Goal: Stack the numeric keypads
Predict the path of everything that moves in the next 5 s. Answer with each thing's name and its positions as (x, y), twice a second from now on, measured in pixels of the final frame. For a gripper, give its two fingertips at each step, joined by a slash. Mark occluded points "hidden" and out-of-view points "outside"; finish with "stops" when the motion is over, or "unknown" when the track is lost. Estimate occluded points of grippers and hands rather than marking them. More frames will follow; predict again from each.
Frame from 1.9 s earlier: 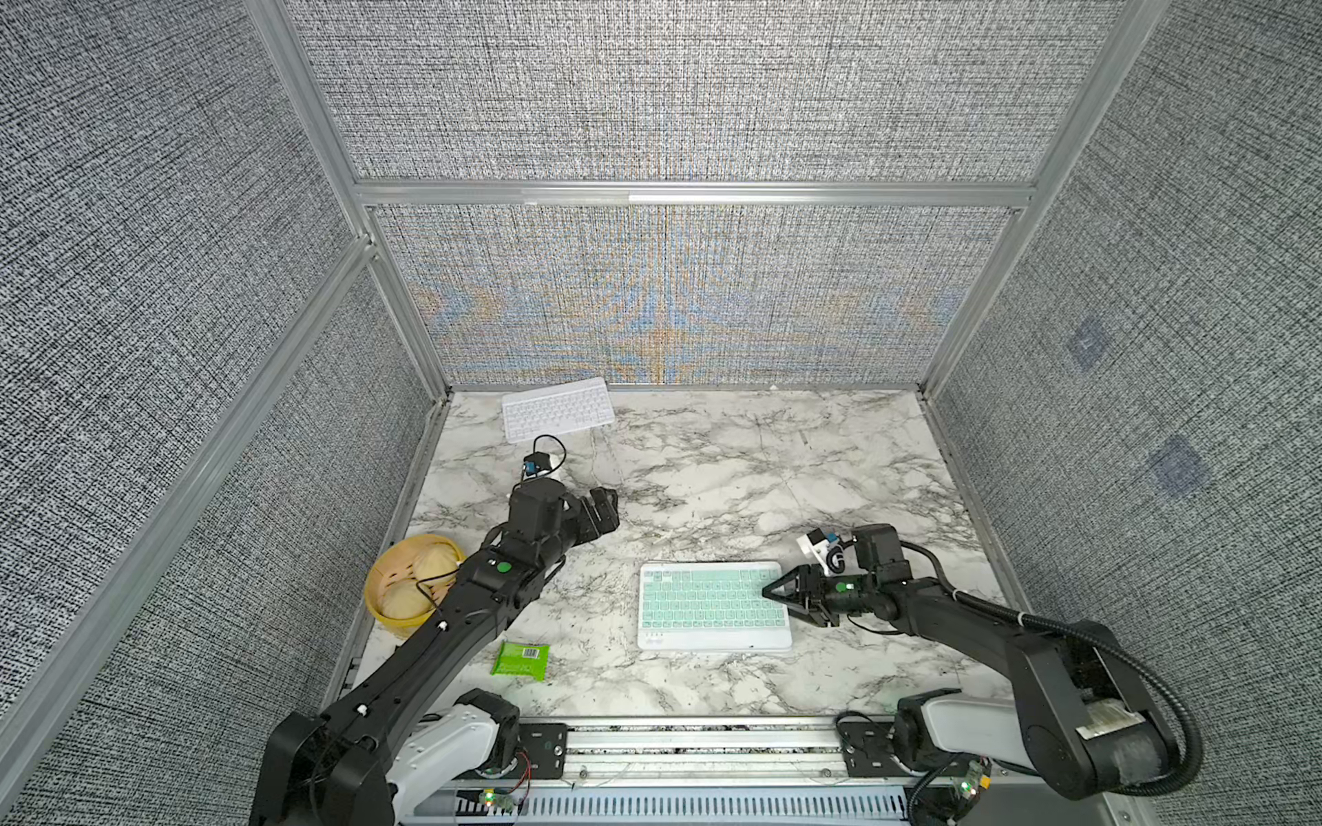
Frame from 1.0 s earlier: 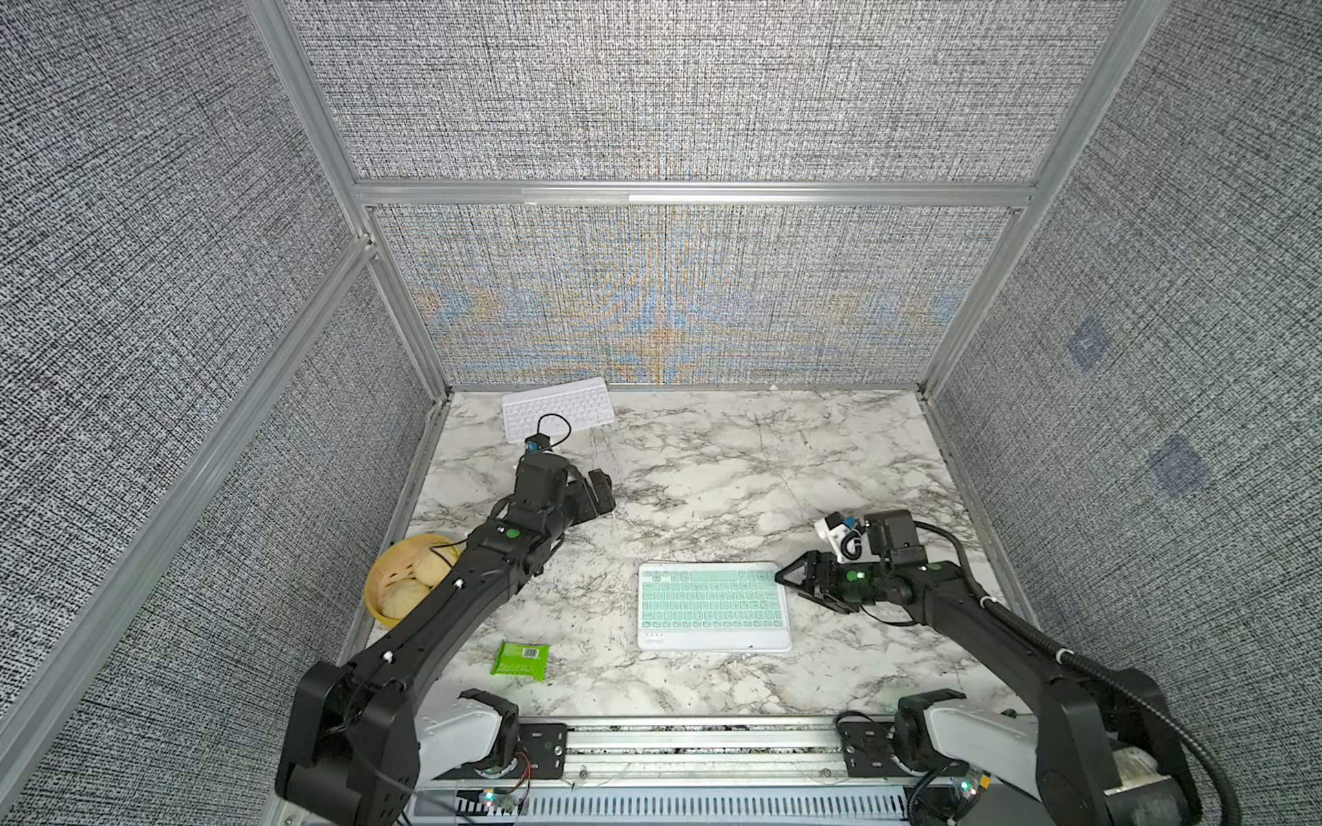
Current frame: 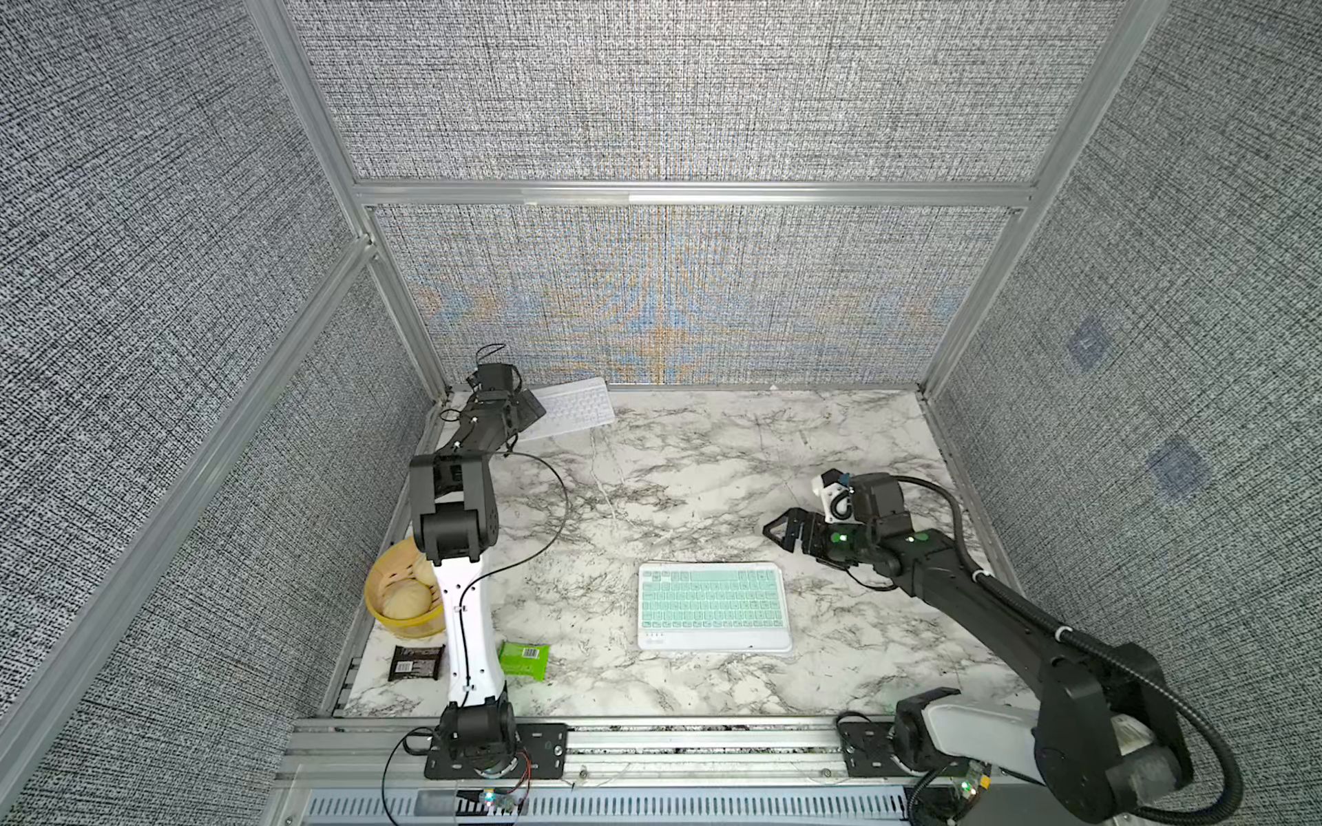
white keyboard: (558, 409) (567, 409) (607, 409) (668, 412) (696, 432) (702, 464) (706, 487) (721, 475) (787, 469) stops
robot's left gripper: (497, 433)/(531, 407) (505, 409)/(533, 382) (564, 408)/(591, 386) (628, 417)/(657, 400) (645, 421)/(677, 408) (656, 461)/(691, 450) (649, 508)/(684, 493) (653, 492)/(687, 478) (671, 505)/(702, 489) (672, 500)/(707, 486) (685, 494)/(721, 482)
robot's right gripper: (765, 529)/(801, 544) (752, 508)/(788, 524) (735, 441)/(768, 457) (723, 420)/(752, 437) (718, 417)/(747, 433) (730, 463)/(763, 477) (735, 494)/(765, 509) (736, 484)/(748, 503) (747, 483)/(750, 503) (800, 407)/(826, 427) (816, 412)/(848, 433)

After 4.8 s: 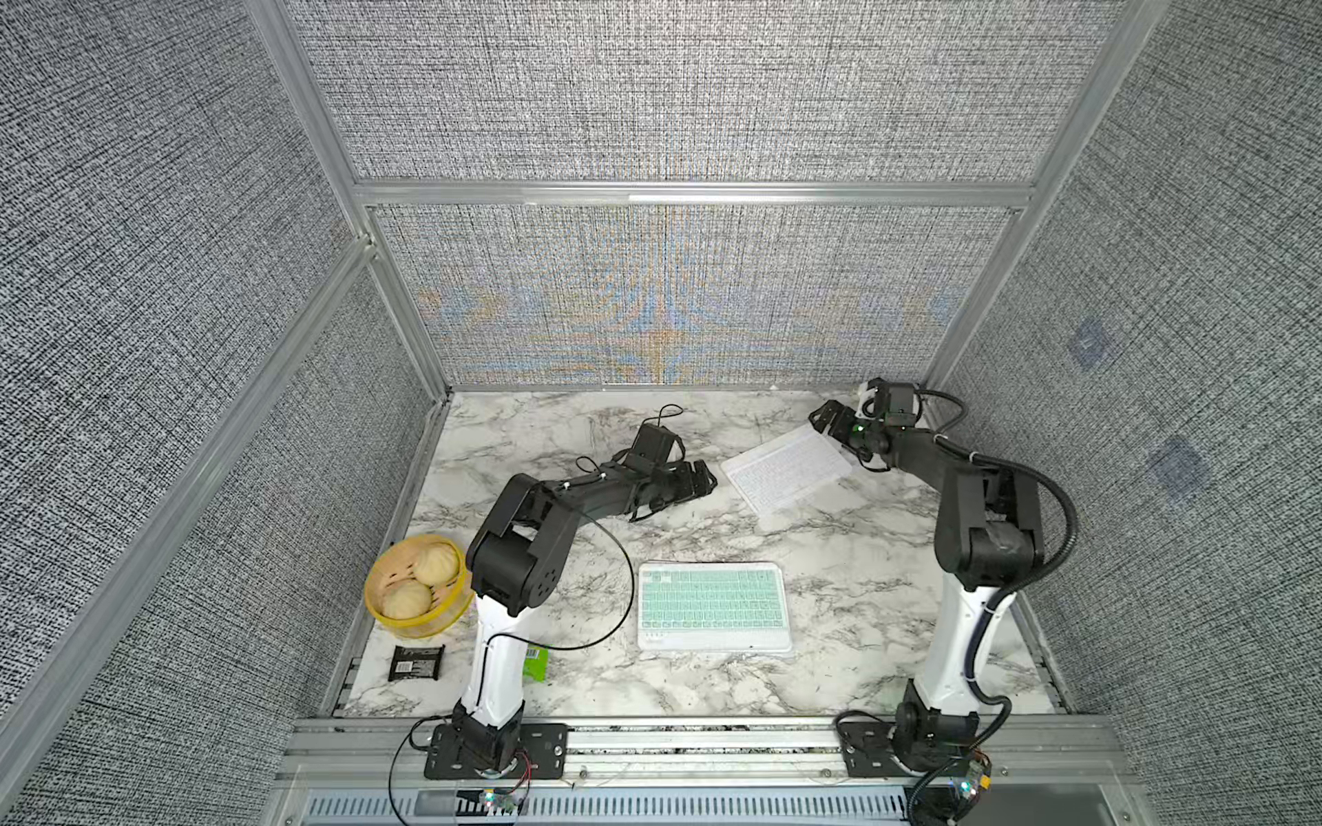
white keyboard: (787, 469) (787, 469) (759, 484) (734, 494) (727, 490) (725, 483) (721, 476) (705, 475) (678, 473) (678, 468) (696, 465)
robot's left gripper: (680, 494)/(716, 482) (689, 489)/(725, 477) (688, 483)/(724, 471) (665, 486)/(700, 471) (658, 489)/(693, 473) (662, 486)/(695, 470) (669, 483)/(699, 462) (703, 472)/(721, 450) (623, 446)/(659, 431) (602, 464)/(640, 455) (634, 478)/(671, 469)
robot's right gripper: (813, 414)/(845, 436) (806, 419)/(837, 439) (766, 440)/(799, 455) (753, 470)/(788, 486) (763, 480)/(794, 503) (758, 473)/(782, 496) (753, 464)/(779, 485) (734, 471)/(756, 491) (719, 471)/(747, 491) (696, 473)/(727, 491) (696, 472)/(716, 492)

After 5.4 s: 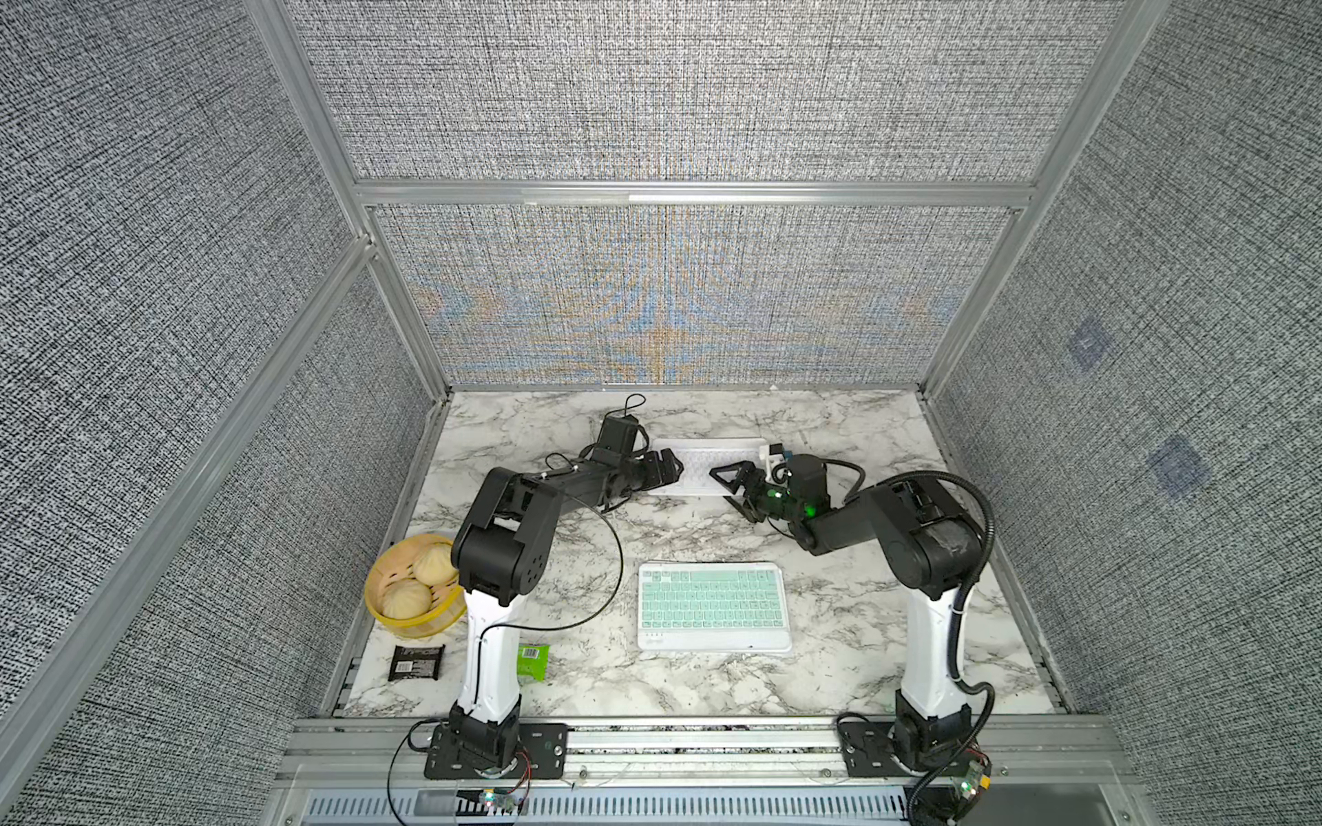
white keyboard: (704, 467) (715, 460) (721, 463) (728, 458) (716, 471) (708, 516) (702, 568) (694, 583) (696, 593) (706, 593) (715, 593)
robot's left gripper: (647, 482)/(682, 470) (660, 481)/(692, 468) (677, 485)/(692, 472) (687, 471)/(689, 468) (672, 476)/(673, 474) (663, 543)/(664, 541) (646, 591)/(647, 589) (637, 620)/(638, 619) (645, 612)/(646, 610) (655, 614)/(657, 612) (667, 609)/(668, 607)
robot's right gripper: (714, 476)/(727, 497) (731, 477)/(735, 492) (737, 476)/(741, 492) (739, 475)/(748, 496) (757, 475)/(775, 502) (788, 526)/(820, 550) (784, 539)/(817, 564) (776, 544)/(811, 568) (775, 563)/(811, 587) (755, 579)/(790, 603) (744, 573)/(779, 593)

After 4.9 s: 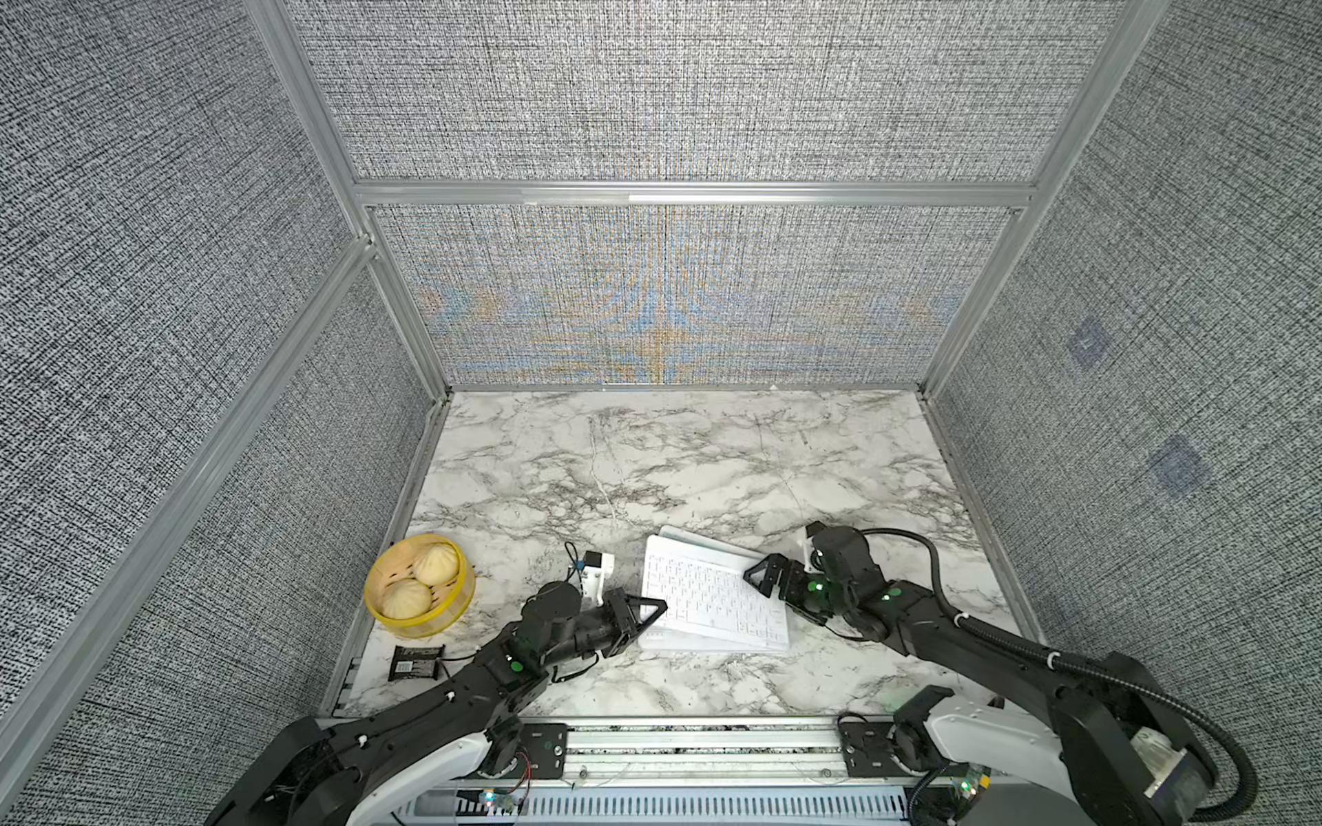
white keyboard: (715, 593) (715, 595) (715, 598) (713, 600) (711, 602) (716, 603) stops
robot's left gripper: (664, 608)/(665, 606) (671, 604)/(674, 602) (646, 599)/(677, 580) (625, 579)/(673, 565) (641, 561)/(689, 557) (655, 558)/(701, 556) (656, 565)/(703, 561) (644, 581)/(692, 572) (624, 602)/(674, 591) (641, 638)/(693, 627) (647, 636)/(700, 623)
robot's right gripper: (745, 575)/(780, 597) (748, 574)/(785, 594) (744, 575)/(781, 594) (746, 569)/(785, 588) (744, 569)/(785, 588) (740, 561)/(782, 580) (741, 557)/(785, 574) (733, 561)/(777, 577) (742, 557)/(789, 570) (741, 589)/(788, 601) (738, 597)/(785, 606)

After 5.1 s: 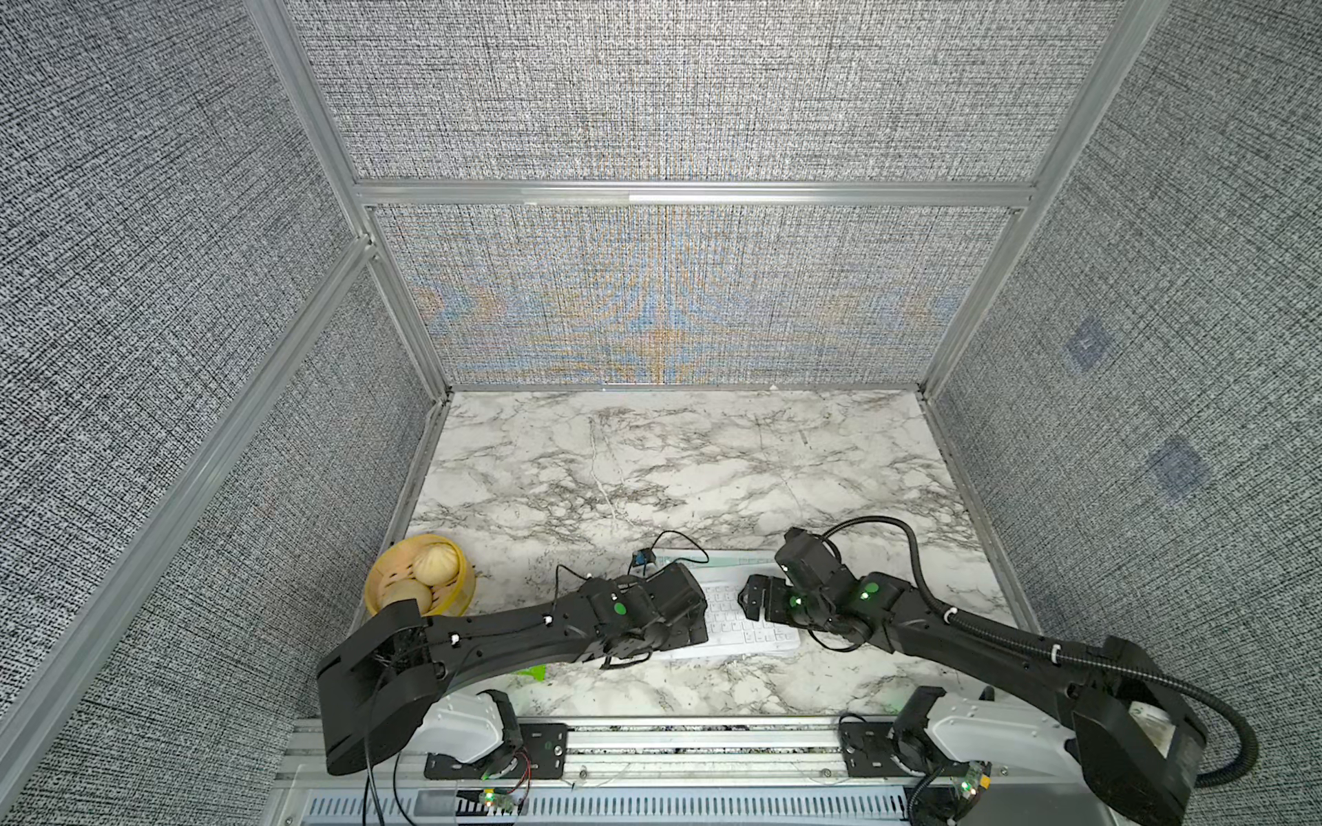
robot's left gripper: (648, 635)/(701, 623) (651, 603)/(706, 596) (639, 598)/(693, 591) (629, 593)/(684, 587) (632, 559)/(683, 553) (638, 552)/(689, 548) (640, 559)/(690, 555) (645, 559)/(694, 553) stops
robot's right gripper: (739, 599)/(786, 607) (742, 594)/(790, 603) (732, 584)/(781, 593) (733, 580)/(783, 589) (733, 560)/(782, 569) (727, 555)/(776, 564) (726, 555)/(775, 564) (726, 556)/(775, 564) (727, 561)/(777, 567) (726, 569)/(776, 575) (730, 553)/(780, 559)

